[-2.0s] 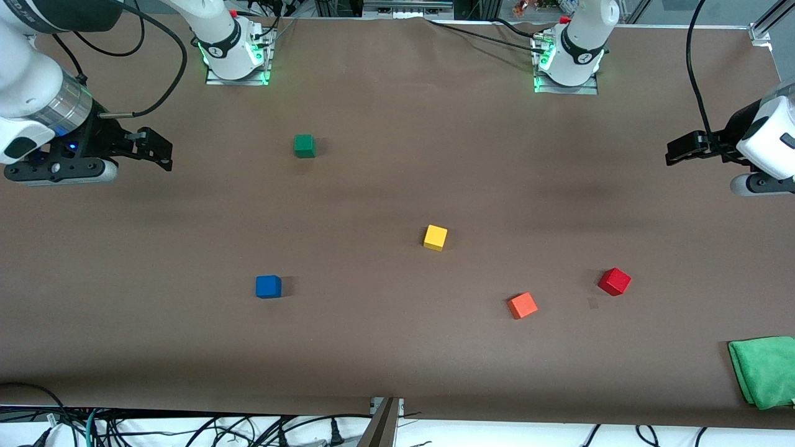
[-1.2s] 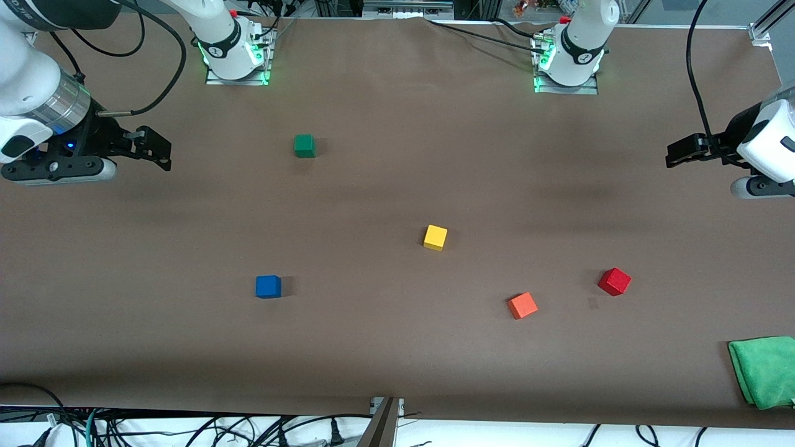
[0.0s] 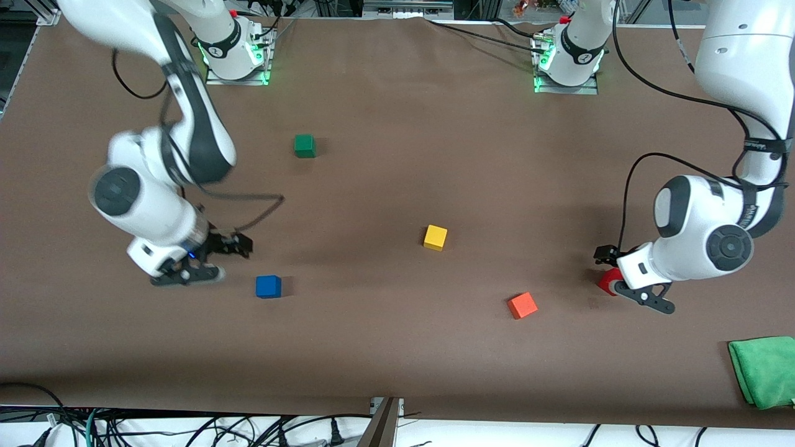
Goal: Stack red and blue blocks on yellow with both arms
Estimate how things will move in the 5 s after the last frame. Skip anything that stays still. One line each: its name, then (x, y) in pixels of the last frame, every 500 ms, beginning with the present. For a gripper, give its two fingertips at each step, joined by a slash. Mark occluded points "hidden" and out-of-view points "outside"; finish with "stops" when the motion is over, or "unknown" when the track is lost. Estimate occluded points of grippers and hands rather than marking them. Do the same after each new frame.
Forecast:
red block: (614, 282) (614, 282) (614, 282) hidden hidden hidden (439, 229) stops
blue block: (268, 287) (268, 287) (268, 287) (263, 281) (258, 276) (268, 269) (279, 264) (291, 263) (306, 260) (314, 258) (324, 254)
robot's left gripper: (599, 261)/(633, 276) (600, 271)/(633, 289) (599, 273)/(626, 288) (585, 274)/(604, 284) (491, 237)/(511, 243) (434, 218)/(453, 224) (428, 225)/(447, 230) (425, 225)/(443, 231) (425, 228)/(444, 234) stops
robot's right gripper: (205, 257)/(244, 254) (237, 283)/(272, 280) (244, 288)/(277, 287) (254, 293)/(273, 293) (249, 285)/(270, 284) (252, 267)/(275, 266) (268, 270)/(291, 270) (276, 269)/(299, 270) (297, 263)/(320, 266) (302, 263)/(324, 265) (314, 258)/(337, 261)

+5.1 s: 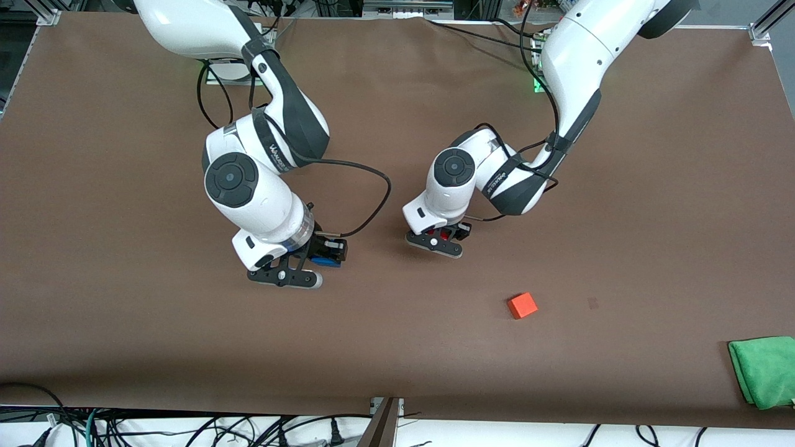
blue block: (327, 253) (328, 253) (350, 244) (399, 229) (436, 223) stops
robot's left gripper: (427, 232)/(446, 237) (425, 231)/(452, 239) (450, 235)/(489, 240) (554, 239)/(602, 238) (656, 203)/(707, 204) (656, 182)/(705, 181) stops
robot's right gripper: (314, 258)/(337, 261) (316, 258)/(339, 260) (337, 246)/(359, 250) (388, 230)/(408, 237) (434, 220)/(452, 228) (430, 225)/(448, 234) (428, 227)/(447, 235) (426, 225)/(448, 235) (414, 218)/(447, 233) (301, 221)/(342, 233) (174, 182)/(220, 184)

